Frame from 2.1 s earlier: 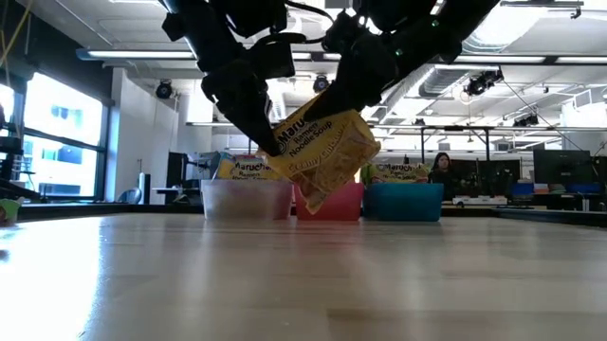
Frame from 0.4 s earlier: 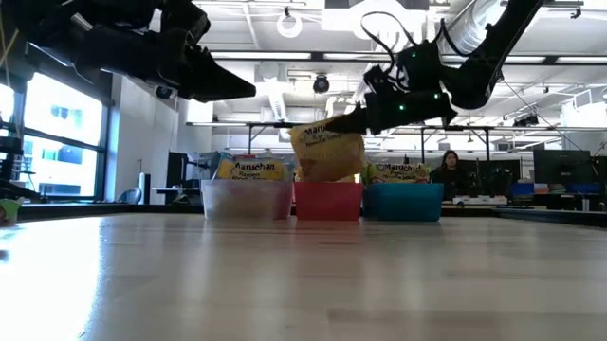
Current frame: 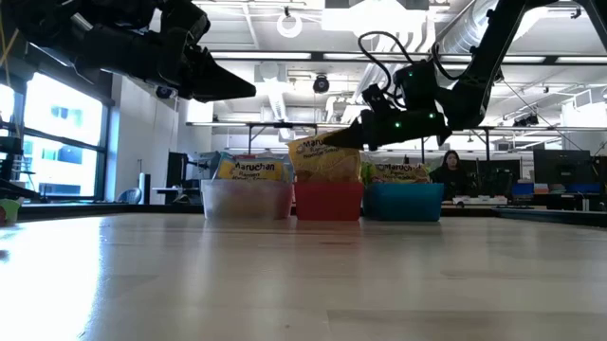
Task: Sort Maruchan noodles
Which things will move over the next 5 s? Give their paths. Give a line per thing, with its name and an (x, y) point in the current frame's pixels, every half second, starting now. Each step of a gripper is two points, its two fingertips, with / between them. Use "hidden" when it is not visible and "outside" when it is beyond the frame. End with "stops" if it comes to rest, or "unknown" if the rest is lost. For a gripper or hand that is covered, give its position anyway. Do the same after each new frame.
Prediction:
yellow Maruchan ramen packet: (326, 167) (329, 180) stops
green lime chili shrimp ramen packet: (6, 212) (6, 212) (6, 212) (6, 212) (6, 212) (6, 212) (6, 212) (6, 212) (6, 212) (13, 193) (72, 132)
robot's left gripper: (256, 92)/(256, 91) (256, 92)/(256, 91) (256, 92)/(256, 91) (256, 91)/(256, 90) (256, 92)/(256, 90) (241, 95)/(240, 94) (115, 126)/(107, 123) outside outside outside (66, 16)/(65, 16)
robot's right gripper: (324, 140)/(324, 140) (327, 157)/(329, 158) (330, 137)/(333, 140) (341, 160)/(341, 160) (340, 159)/(344, 163) (369, 119)/(371, 120) (386, 143)/(386, 143) (386, 138)/(386, 138) (386, 138)/(386, 138) (387, 138)/(387, 138) (400, 118)/(389, 122)

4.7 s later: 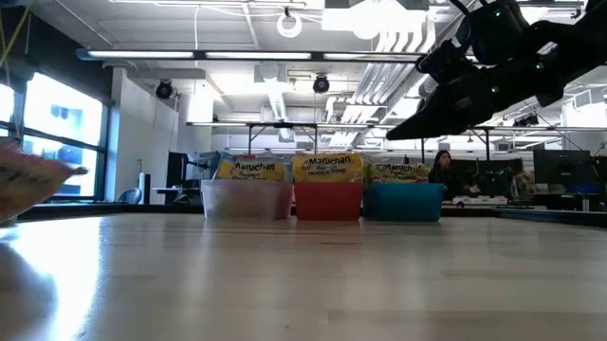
green lime chili shrimp ramen packet: (17, 181) (109, 99) (211, 142) (239, 138) (250, 144) (269, 150) (347, 136) (389, 151) (400, 163) (406, 163) (409, 183)
robot's left gripper: outside (130, 9)/(130, 9) (225, 57)/(225, 57) (255, 62)/(255, 62) (265, 64)/(265, 64) (236, 33)/(230, 32) (222, 60)/(219, 58) (223, 78)/(221, 76) stops
robot's right gripper: (388, 135)/(387, 136) (406, 95)/(386, 102) (328, 86)/(302, 101) (275, 101)/(256, 115) (276, 122)/(261, 131) (278, 129)/(273, 132) (346, 119)/(344, 119) (388, 144)/(387, 143) (399, 163)/(398, 162) (408, 157)/(407, 156) (408, 179)/(406, 178)

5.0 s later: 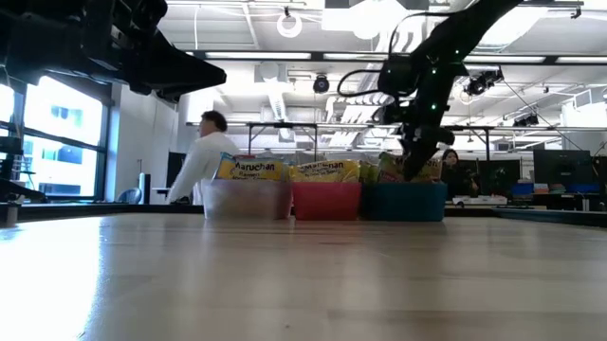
green lime chili shrimp ramen packet: (409, 183) (394, 187) stops
blue-edged beef ramen packet: hidden hidden hidden hidden hidden hidden hidden hidden (584, 228) (537, 228) (516, 234)
robot's left gripper: (225, 77)/(223, 74) (225, 77)/(223, 75) (225, 82)/(223, 79) (221, 90)/(219, 88) (204, 83)/(199, 78) (203, 85)/(198, 81) (203, 85)/(198, 81) (203, 85)/(198, 81) (203, 109)/(199, 104) (287, 179)/(280, 175) (361, 204)/(357, 198)
robot's right gripper: (408, 179)/(406, 178) (392, 183)/(390, 180) (388, 143)/(385, 140) (501, 144)/(500, 144) outside outside outside outside outside outside (582, 222)/(582, 222)

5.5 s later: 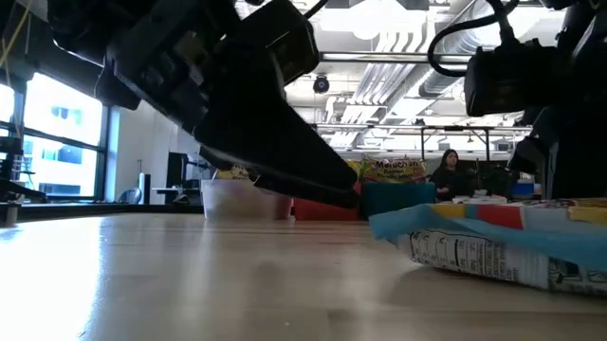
blue-edged beef ramen packet: (510, 244) (520, 242) (520, 242) (489, 227) (446, 220) (448, 222) (437, 216) (406, 198) (375, 180) (357, 168) (350, 164)
robot's left gripper: (357, 205)/(352, 188) (363, 207)/(364, 199) (338, 222)/(340, 225) (334, 193)/(334, 193) (327, 214)/(331, 215) (340, 234)/(344, 238) (345, 232)/(345, 233) (330, 175)/(330, 175) (322, 133)/(322, 133) (318, 105)/(318, 105) (318, 100)/(318, 100)
robot's right gripper: (552, 228)/(552, 228) (528, 223)/(528, 223) (461, 157)/(461, 157) (427, 215)/(427, 215) (415, 216)/(415, 216) (411, 214)/(411, 214) (428, 199)/(427, 200) (455, 173)/(451, 178) (468, 158)/(459, 174) (462, 115)/(446, 143) (421, 141)/(404, 163)

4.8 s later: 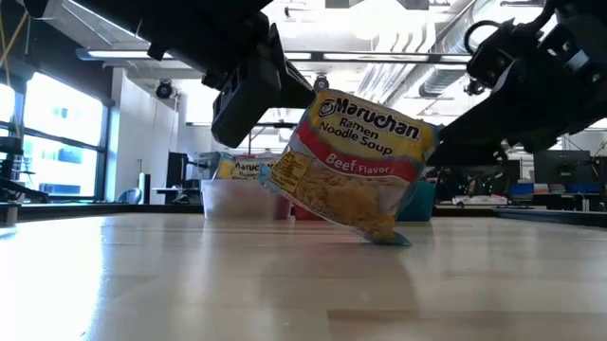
blue-edged beef ramen packet: (352, 164) (346, 163) (340, 162) (334, 153) (343, 146) (310, 142) (297, 138) (292, 134) (280, 127) (265, 137) (251, 148)
robot's left gripper: (319, 100)/(319, 100) (318, 100)/(318, 100) (316, 100)/(316, 100) (311, 92)/(311, 92) (273, 58)/(274, 55) (283, 30)/(280, 15) (311, 78)/(312, 71) (310, 109)/(307, 100) (292, 105)/(290, 105) (257, 85)/(254, 86) (241, 123)/(239, 123)
robot's right gripper: (442, 135)/(425, 158) (376, 156)/(367, 176) (351, 178)/(348, 190) (354, 162)/(350, 172) (377, 141)/(373, 148) (339, 159)/(335, 160) (330, 149)/(326, 151) (326, 144)/(322, 145) (325, 141)/(321, 142) (353, 137)/(345, 136) (356, 141)/(348, 139)

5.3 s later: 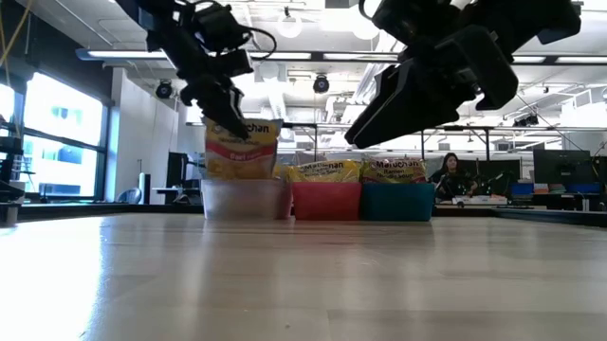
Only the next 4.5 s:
blue-edged beef ramen packet: (242, 154) (247, 167) (252, 175) (249, 177) (249, 175) (249, 177) (257, 184) stops
translucent white plastic bin: (247, 200) (249, 200) (252, 200) (250, 200) (250, 200) (250, 200) (255, 200) stops
robot's left gripper: (247, 136)/(245, 136) (248, 148)/(246, 149) (256, 162)/(255, 163) (252, 158)/(250, 162) (242, 145)/(240, 148) (240, 151)/(240, 152) (247, 162)/(246, 162) (256, 159)/(256, 159) (255, 129)/(255, 128) (234, 120)/(234, 120)
robot's right gripper: (356, 142)/(348, 139) (356, 141)/(347, 139) (356, 142)/(348, 139) (356, 141)/(348, 139) (356, 141)/(348, 139) (357, 143)/(348, 140) (359, 145)/(350, 142) (370, 149)/(357, 145) (401, 123)/(395, 120) (439, 114)/(439, 114)

